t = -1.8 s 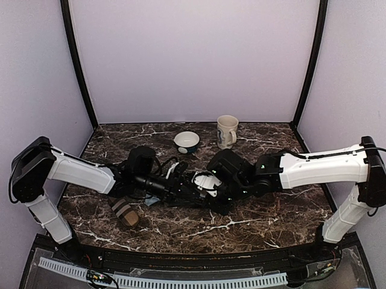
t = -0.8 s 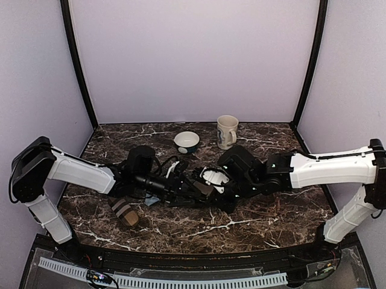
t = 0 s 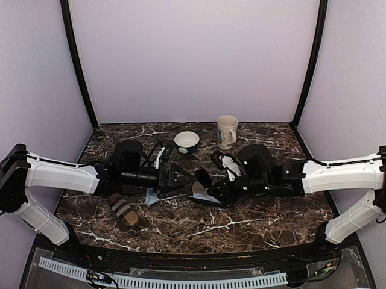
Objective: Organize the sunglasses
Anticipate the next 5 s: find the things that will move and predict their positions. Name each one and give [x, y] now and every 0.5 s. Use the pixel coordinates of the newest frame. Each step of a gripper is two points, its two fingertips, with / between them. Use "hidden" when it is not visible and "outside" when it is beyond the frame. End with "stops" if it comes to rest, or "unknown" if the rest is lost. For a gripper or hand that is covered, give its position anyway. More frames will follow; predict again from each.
black sunglasses: [205, 180] [203, 181] [201, 182] [201, 183] [200, 185] [200, 188] [199, 190] [198, 190] [195, 190] [190, 190] [190, 191]
robot's left gripper: [184, 186]/[195, 180] [185, 176]/[200, 170] [191, 176]/[205, 171] [194, 177]/[205, 172] [196, 177]/[205, 173] [196, 176]/[205, 173] [195, 180]/[203, 176] [189, 179]/[197, 175] [183, 172]/[190, 169] [179, 171]/[186, 169] [179, 171]/[186, 170]
robot's right gripper: [208, 192]/[211, 190] [202, 190]/[205, 189] [199, 189]/[203, 188] [198, 189]/[202, 187] [197, 190]/[203, 188] [195, 191]/[205, 188] [193, 189]/[208, 185] [199, 180]/[217, 177] [229, 175]/[245, 175] [228, 191]/[244, 190] [225, 199]/[237, 199]

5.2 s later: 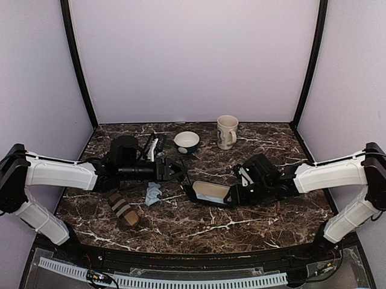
black sunglasses: [190, 191] [193, 190] [195, 190] [195, 191] [195, 191] [194, 193] [192, 195] [188, 196] [185, 198] [184, 188] [182, 183]
black glasses case with tan lining: [212, 194] [213, 194] [215, 194] [215, 194] [215, 194] [215, 194] [211, 193] [207, 194] [204, 196] stops
flat light blue cleaning cloth: [212, 199] [212, 199] [215, 200] [215, 200] [214, 200] [213, 199] [210, 198] [206, 199] [204, 201] stops
robot's left gripper: [179, 171]/[186, 170] [185, 170]/[193, 170] [190, 168]/[197, 170] [190, 169]/[197, 171] [190, 169]/[197, 171] [190, 170]/[197, 172] [190, 169]/[196, 174] [187, 173]/[191, 182] [187, 174]/[192, 185] [186, 160]/[191, 171] [181, 156]/[186, 168]
robot's right gripper: [224, 201]/[235, 201] [223, 203]/[233, 203] [228, 200]/[241, 199] [228, 191]/[239, 189] [228, 194]/[233, 192] [229, 194]/[231, 193] [226, 190]/[228, 189] [222, 184]/[223, 183] [221, 187]/[221, 186] stops

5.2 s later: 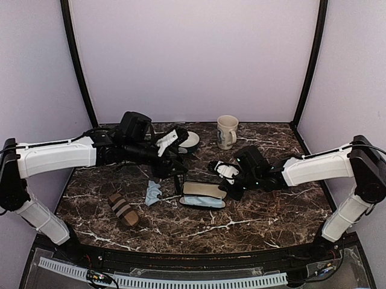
black sunglasses: [181, 184] [185, 196] [188, 201] [190, 201] [197, 200] [202, 198] stops
robot's left gripper: [182, 158]/[187, 171] [190, 171]/[193, 185] [199, 180]/[201, 194] [204, 180]/[205, 196] [206, 186]/[207, 203] [205, 189]/[206, 207] [193, 192]/[196, 209] [185, 188]/[190, 204] [178, 190]/[185, 206] stops

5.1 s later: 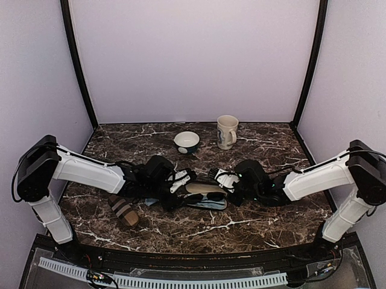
black sunglasses: [204, 197] [205, 198] [204, 199] [202, 205] [202, 205] [202, 204] [201, 204] [200, 205] [196, 200] [197, 195] [197, 196]
black glasses case with tan lining: [206, 196] [206, 197] [205, 197] [203, 202] [202, 202] [202, 201] [201, 201] [200, 201] [196, 197] [196, 191] [197, 192]
flat light blue cleaning cloth: [206, 204] [206, 204] [205, 205] [203, 209] [203, 209] [203, 209] [202, 209] [200, 208] [197, 204] [198, 198] [198, 200]
robot's left gripper: [177, 188]/[186, 203] [174, 186]/[183, 200] [170, 178]/[180, 191] [185, 181]/[190, 193] [186, 188]/[188, 195] [186, 189]/[187, 193] [185, 190]/[186, 193] [184, 191]/[185, 193] [179, 186]/[180, 188] [177, 181]/[178, 183] [178, 184]/[179, 186]
robot's right gripper: [222, 187]/[223, 185] [223, 187]/[224, 185] [221, 187]/[222, 185] [217, 190]/[218, 188] [217, 190]/[217, 188] [216, 189]/[217, 187] [216, 189]/[216, 187] [213, 190]/[216, 180] [215, 178]/[223, 167] [214, 190]/[224, 187] [212, 189]/[222, 189]

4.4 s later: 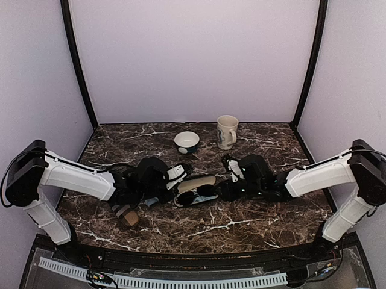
robot's right gripper: [214, 189]/[225, 185] [212, 190]/[222, 189] [213, 186]/[222, 186] [214, 187]/[221, 186] [213, 189]/[220, 189] [213, 190]/[218, 190] [209, 191]/[217, 192] [208, 194]/[216, 194] [207, 195]/[215, 195] [207, 196]/[215, 197] [210, 194]/[222, 193]

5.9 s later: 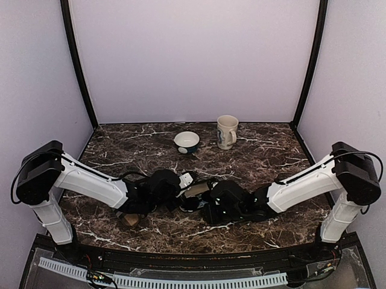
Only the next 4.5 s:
robot's right gripper: [201, 213]/[212, 211] [197, 213]/[207, 211] [197, 212]/[206, 211] [197, 212]/[206, 211] [196, 211]/[204, 211] [194, 212]/[202, 213] [196, 213]/[203, 213] [195, 205]/[202, 206] stops

